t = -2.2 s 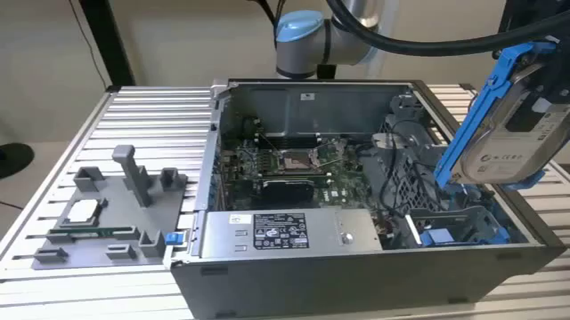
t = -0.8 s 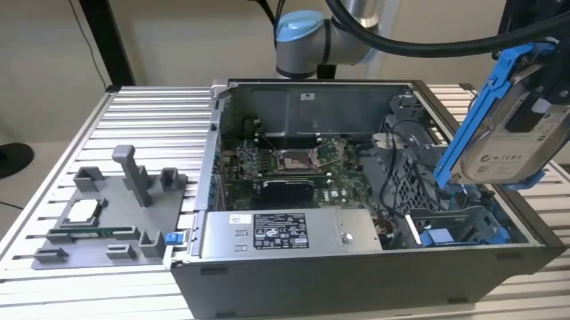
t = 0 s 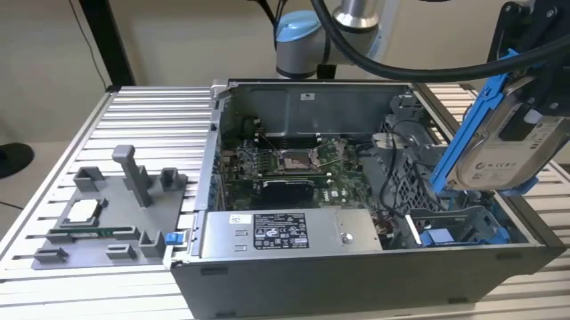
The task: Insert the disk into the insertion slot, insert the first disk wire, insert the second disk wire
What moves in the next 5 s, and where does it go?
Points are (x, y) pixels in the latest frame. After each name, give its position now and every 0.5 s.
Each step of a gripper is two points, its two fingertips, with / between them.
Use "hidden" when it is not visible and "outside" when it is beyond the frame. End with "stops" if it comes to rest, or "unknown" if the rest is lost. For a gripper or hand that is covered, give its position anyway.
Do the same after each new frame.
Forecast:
hard disk in blue caddy: (511, 127) (507, 132) (504, 135) (503, 137) (501, 139) (499, 141) (498, 143) (496, 145) (495, 147) (494, 148) (492, 152)
gripper: (501, 129)/(501, 129) (498, 133)/(498, 133) (495, 137)/(495, 137) (494, 138)/(494, 138) (493, 140)/(493, 140) (492, 142)/(492, 142) (491, 143)/(491, 143) (490, 144)/(490, 144) (490, 144)/(490, 144) (489, 146)/(489, 146) (485, 152)/(485, 152)

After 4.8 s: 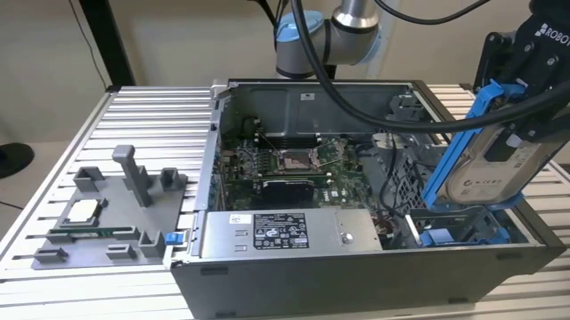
hard disk in blue caddy: (493, 149) (489, 156) (484, 162) (480, 169) (477, 174) (474, 179) (473, 181) (471, 184) (468, 188) (465, 192) (463, 196)
gripper: (487, 149)/(487, 149) (482, 156)/(482, 156) (478, 161)/(478, 161) (475, 166)/(475, 166) (473, 170)/(473, 170) (471, 174)/(471, 174) (469, 175)/(469, 175) (468, 175)/(468, 175) (467, 176)/(467, 176) (464, 180)/(464, 180) (460, 185)/(460, 185)

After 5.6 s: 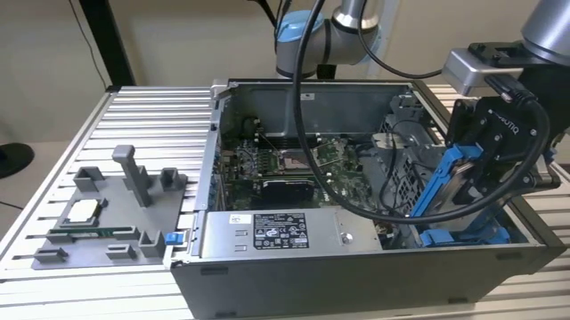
hard disk in blue caddy: (460, 201) (459, 202) (459, 202) (455, 209) (437, 241) (434, 247) stops
gripper: (456, 191)/(456, 191) (456, 192)/(456, 192) (456, 192)/(456, 192) (451, 179)/(467, 202) (444, 161)/(481, 215) (444, 161)/(481, 215) (444, 161)/(481, 215) (445, 159)/(483, 213) (449, 153)/(488, 207) stops

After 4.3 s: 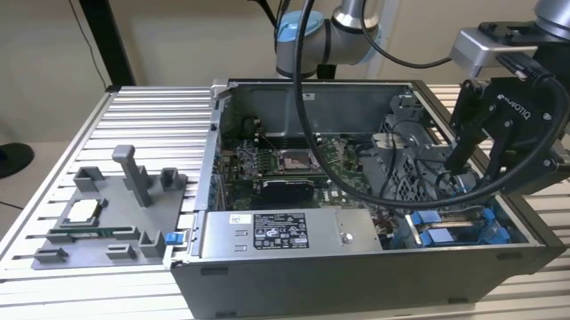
gripper: (450, 151)/(490, 204) (450, 151)/(490, 204) (449, 148)/(488, 201) (454, 146)/(493, 197) (448, 146)/(486, 196) (447, 147)/(485, 197) (450, 146)/(488, 196) (447, 146)/(484, 196) stops

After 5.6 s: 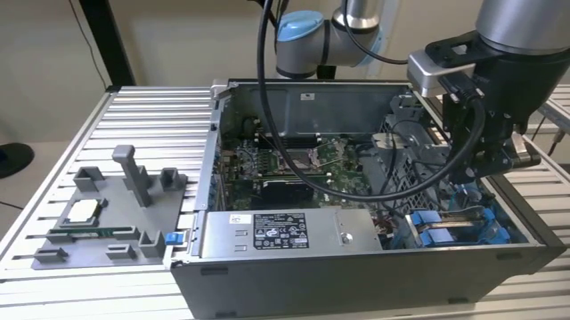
gripper: (446, 142)/(481, 192) (445, 142)/(482, 192) (459, 171)/(459, 171) (459, 171)/(459, 171) (459, 174)/(459, 174) (458, 181)/(458, 181) (458, 187)/(458, 187) (461, 194)/(461, 194) (466, 198)/(466, 198) (470, 200)/(470, 200) (475, 200)/(475, 200)

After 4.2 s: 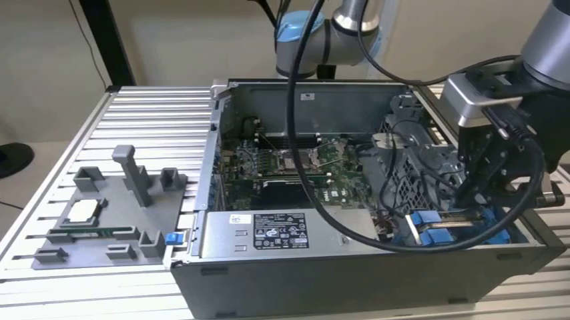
gripper: (467, 199)/(467, 199) (471, 200)/(471, 200) (479, 201)/(479, 201) (483, 202)/(483, 202) (482, 201)/(482, 201) (477, 202)/(477, 202) (474, 204)/(474, 204) (473, 205)/(473, 205) stops

